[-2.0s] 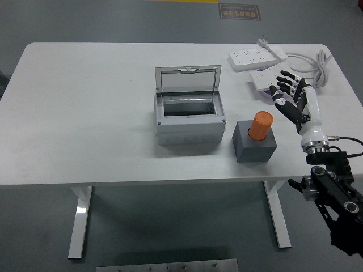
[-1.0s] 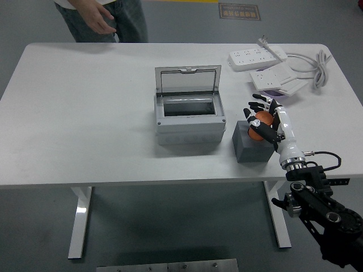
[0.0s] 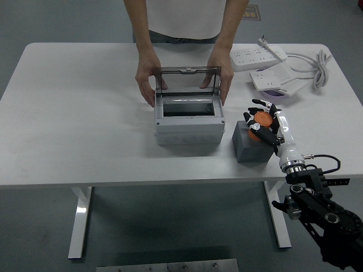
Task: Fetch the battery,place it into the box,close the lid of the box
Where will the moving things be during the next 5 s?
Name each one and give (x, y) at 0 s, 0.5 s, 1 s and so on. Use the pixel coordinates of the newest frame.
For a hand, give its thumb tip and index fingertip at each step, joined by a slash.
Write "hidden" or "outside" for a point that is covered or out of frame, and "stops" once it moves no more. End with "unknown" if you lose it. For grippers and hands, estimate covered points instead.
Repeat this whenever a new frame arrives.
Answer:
orange cylindrical battery: (260, 126) (260, 126) (260, 126) (261, 128) (261, 128) (260, 129) (263, 126) (262, 107) (256, 91) (228, 90) (205, 92)
dark grey holder block: (254, 141) (254, 141) (254, 141) (253, 142) (253, 143) (253, 146) (257, 149) stops
white and black robot hand: (246, 114)/(253, 101) (245, 116)/(253, 103) (251, 114)/(254, 103) (254, 115)/(252, 110) (253, 115)/(250, 111) (251, 115)/(248, 111) (251, 110)/(249, 105) (248, 94)/(245, 89) (237, 85)/(235, 81) (210, 91)/(207, 85) (189, 96)/(185, 88)

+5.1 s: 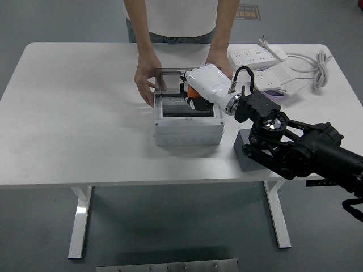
orange cylindrical battery: (201, 93) (197, 94) (191, 98) (186, 100) (185, 100) (185, 101) (186, 110) (186, 117) stops
white and black robot hand: (185, 97)/(181, 89) (182, 98)/(179, 90) (176, 101)/(173, 93) (170, 104)/(167, 96) (169, 104)/(165, 96) (168, 105)/(165, 96) (164, 108)/(163, 95) (164, 105)/(164, 91) (168, 102)/(168, 94) (172, 93)/(173, 88) (175, 77)/(176, 72)

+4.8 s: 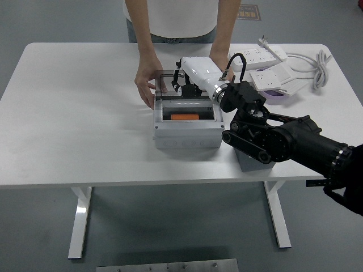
transparent box lid: (188, 84) (188, 84) (188, 84) (188, 84) (188, 84) (188, 85) (188, 85) (188, 91) (188, 94) stops
white and black robot hand: (174, 84)/(175, 79) (176, 66)/(178, 62) (178, 65)/(180, 61) (165, 64)/(180, 56) (162, 71)/(181, 62) (164, 80)/(183, 71) (167, 80)/(185, 70) (168, 84)/(186, 73) (167, 90)/(185, 78) (168, 87)/(186, 77) (168, 90)/(192, 85)

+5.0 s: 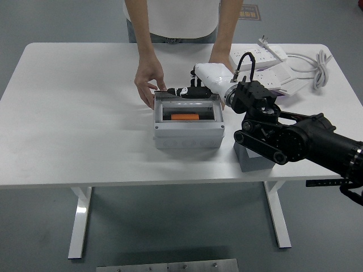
transparent box lid: (188, 96) (188, 110) (187, 113) (187, 108) stops
white and black robot hand: (168, 90)/(192, 85) (168, 96)/(193, 91) (171, 96)/(196, 90) (189, 85)/(212, 82) (232, 39)/(243, 49) (308, 19)/(284, 38) (335, 29)/(308, 38) (319, 26)/(309, 26) (326, 12)/(319, 8) (314, 20)/(307, 17) (306, 23)/(299, 21)
human hand on the left: (165, 92)/(154, 109) (165, 92)/(154, 109) (165, 91)/(153, 106) (139, 44)/(132, 61) (116, 11)/(112, 21) outside outside outside outside outside outside
human hand on the right: (201, 91)/(222, 109) (201, 91)/(222, 109) (201, 90)/(222, 108) (199, 71)/(223, 78) outside outside outside outside outside outside outside

